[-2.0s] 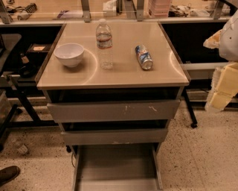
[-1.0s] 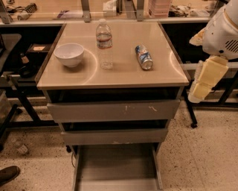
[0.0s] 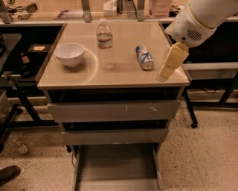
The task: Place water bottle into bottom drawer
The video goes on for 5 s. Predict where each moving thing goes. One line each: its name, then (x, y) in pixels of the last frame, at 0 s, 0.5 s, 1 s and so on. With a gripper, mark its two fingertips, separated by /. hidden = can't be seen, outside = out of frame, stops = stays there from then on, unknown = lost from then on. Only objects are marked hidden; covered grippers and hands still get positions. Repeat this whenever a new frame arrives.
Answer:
robot gripper with yellow fingers: (160, 79)/(165, 32) (146, 72)/(152, 29) (134, 67)/(141, 28) (135, 66)/(143, 29) (129, 63)/(140, 30) (124, 61)/(135, 31) (122, 60)/(131, 31) (117, 62)/(126, 35) (111, 62)/(119, 36) (105, 61)/(113, 35) (96, 60)/(103, 34)

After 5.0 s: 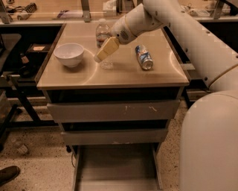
clear plastic water bottle: (105, 46) (105, 46) (105, 46) (103, 46) (103, 47) (105, 47) (111, 49) (117, 56) (122, 62) (126, 70) (129, 72)
robot gripper with yellow fingers: (96, 60)/(103, 34) (96, 60)/(104, 35) (96, 59)/(106, 36) (97, 55)/(101, 43) (97, 53)/(100, 46) (100, 54)/(102, 46) (105, 56)/(107, 47) (110, 64)/(112, 54) (113, 70)/(116, 60) (117, 78)/(120, 67) (120, 80)/(122, 69)

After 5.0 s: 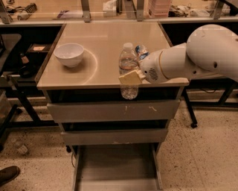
clear plastic water bottle: (129, 72) (131, 81) (136, 98) (135, 109) (134, 120) (132, 127) (130, 134) (126, 140) (125, 144) (126, 151) (128, 154)
robot gripper with yellow fingers: (120, 80)/(122, 69) (122, 87)/(124, 77) (125, 103)/(128, 93) (125, 114)/(128, 104) (124, 124)/(127, 115) (122, 130)/(126, 122) (120, 136)/(125, 129) (117, 141)/(123, 134) (116, 144)/(122, 138) (118, 151)/(124, 145) (120, 154)/(126, 148)

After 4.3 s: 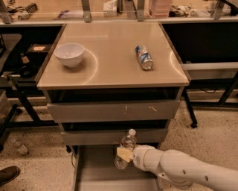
clear plastic water bottle: (126, 150) (127, 153) (129, 156) (129, 160) (126, 166) (126, 168) (126, 169) (125, 169) (124, 170) (123, 171) (123, 172)
robot gripper with yellow fingers: (117, 150)/(123, 144) (119, 153)/(126, 147) (121, 155)/(128, 150) (122, 158)/(129, 154) (118, 165)/(127, 161) (119, 166)/(128, 163) (119, 166)/(128, 165) (119, 165)/(129, 166) (118, 166)/(128, 167) (117, 167)/(127, 169) (118, 167)/(128, 170)

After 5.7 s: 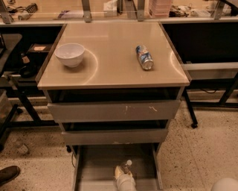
robot gripper with yellow fingers: (118, 167)/(128, 170) (118, 168)/(128, 170) (118, 168)/(128, 170) (118, 168)/(128, 170) (118, 168)/(129, 169) (117, 168)/(129, 169) (117, 169)/(129, 170) (117, 169)/(128, 170) (116, 169)/(128, 170) (116, 169)/(128, 170) (113, 169)/(131, 172)

